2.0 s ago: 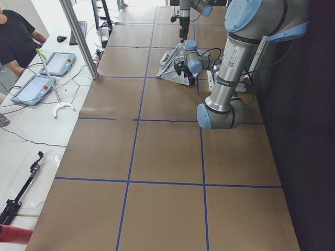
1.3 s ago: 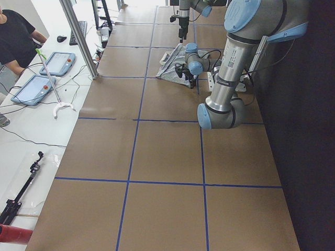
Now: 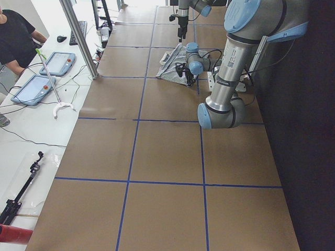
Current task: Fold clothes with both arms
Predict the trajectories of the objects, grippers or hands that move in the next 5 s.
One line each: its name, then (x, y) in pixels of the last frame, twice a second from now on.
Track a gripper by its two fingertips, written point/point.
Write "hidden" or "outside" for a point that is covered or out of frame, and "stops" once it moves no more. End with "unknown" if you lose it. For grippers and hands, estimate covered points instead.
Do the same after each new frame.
striped polo shirt: (175, 67) (174, 68) (173, 69) (170, 72) (167, 75) (164, 77) (161, 79) (159, 80) (156, 81) stops
robot's left gripper: (190, 86)/(188, 84) (188, 84)/(188, 84) (180, 85)/(180, 85) (168, 87)/(168, 87) (151, 90)/(151, 90) (139, 87)/(139, 86) (128, 85)/(128, 85) (122, 88)/(122, 85) (120, 89)/(122, 79) (131, 90)/(132, 80) (139, 90)/(140, 80)
robot's right gripper: (181, 43)/(184, 40) (180, 43)/(184, 40) (179, 42)/(183, 39) (178, 42)/(182, 39) (177, 43)/(181, 40) (176, 43)/(180, 40) (176, 43)/(180, 40) (175, 43)/(179, 40) (172, 46)/(176, 43) (172, 54)/(176, 49) (174, 66)/(176, 59)

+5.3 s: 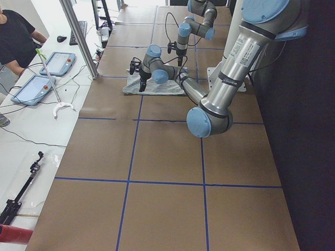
robot's right gripper: (179, 70)/(180, 62) (182, 71)/(181, 62) (182, 72)/(181, 63) (182, 71)/(180, 63) (180, 70)/(178, 61) (179, 64)/(178, 56) (179, 62)/(177, 54) (171, 67)/(169, 59) (170, 69)/(167, 61) (171, 69)/(168, 60) (170, 63)/(167, 54)

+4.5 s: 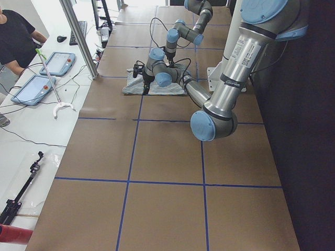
robot's left gripper: (144, 94)/(145, 84) (145, 94)/(146, 84) (145, 94)/(146, 84) (144, 95)/(145, 84) (144, 96)/(145, 85) (144, 96)/(145, 86) (144, 96)/(145, 85) (147, 95)/(147, 84) (172, 92)/(167, 83) (188, 94)/(181, 87) (191, 95)/(184, 88)
robot's right gripper: (171, 69)/(168, 60) (170, 63)/(167, 54) (166, 58)/(164, 50) (154, 67)/(152, 59) (148, 71)/(146, 62) (147, 70)/(145, 61) (140, 60)/(138, 52) (139, 56)/(138, 48) (147, 51)/(146, 45) (150, 49)/(150, 43) (150, 49)/(150, 43)

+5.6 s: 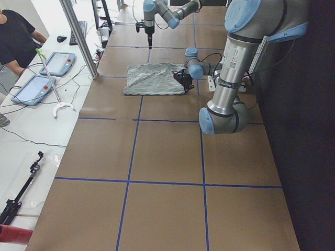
robot's left gripper: (186, 93)/(185, 92) (183, 91)/(183, 91) (184, 89)/(184, 89) (185, 88)/(185, 88) (185, 87)/(185, 87) stops
robot's right gripper: (151, 49)/(150, 43) (151, 50)/(150, 43) (157, 54)/(159, 48) (173, 62)/(178, 57) (178, 69)/(185, 64) (178, 72)/(185, 67) (178, 74)/(185, 69) stops

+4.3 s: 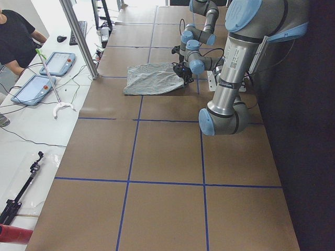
striped polo shirt: (154, 79) (155, 79) (155, 79) (156, 79) (160, 79) (163, 79) (163, 79) (162, 80) (160, 80) (158, 80) (155, 80)
robot's left gripper: (185, 85)/(185, 85) (185, 85)/(185, 85) (185, 85)/(185, 85) (185, 85)/(185, 84) (189, 84)/(189, 84) (199, 83)/(199, 83) (194, 82)/(194, 82) (185, 83)/(185, 83) (179, 83)/(179, 83) (156, 87)/(155, 86) (137, 99)/(135, 93)
robot's right gripper: (179, 74)/(185, 70) (180, 74)/(185, 70) (181, 73)/(183, 72) (182, 72)/(182, 71) (184, 69)/(185, 68) (191, 68)/(192, 67) (189, 67)/(189, 67) (179, 68)/(179, 68) (172, 69)/(173, 68) (153, 71)/(154, 70) (137, 69)/(142, 67)

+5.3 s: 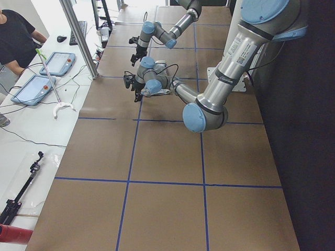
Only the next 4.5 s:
robot's left gripper: (136, 102)/(133, 92) (131, 100)/(130, 89) (128, 101)/(127, 89) (128, 100)/(127, 89) (129, 98)/(128, 87) (128, 96)/(127, 84) (122, 105)/(125, 93) (113, 134)/(122, 121) (120, 156)/(132, 142) (128, 172)/(138, 157)
robot's right gripper: (133, 66)/(141, 63) (139, 68)/(143, 62) (145, 73)/(146, 64) (145, 74)/(144, 65) (137, 66)/(136, 57) (133, 57)/(131, 48) (136, 33)/(135, 26) (151, 11)/(149, 6) (162, 4)/(161, 0) (165, 5)/(163, 1)

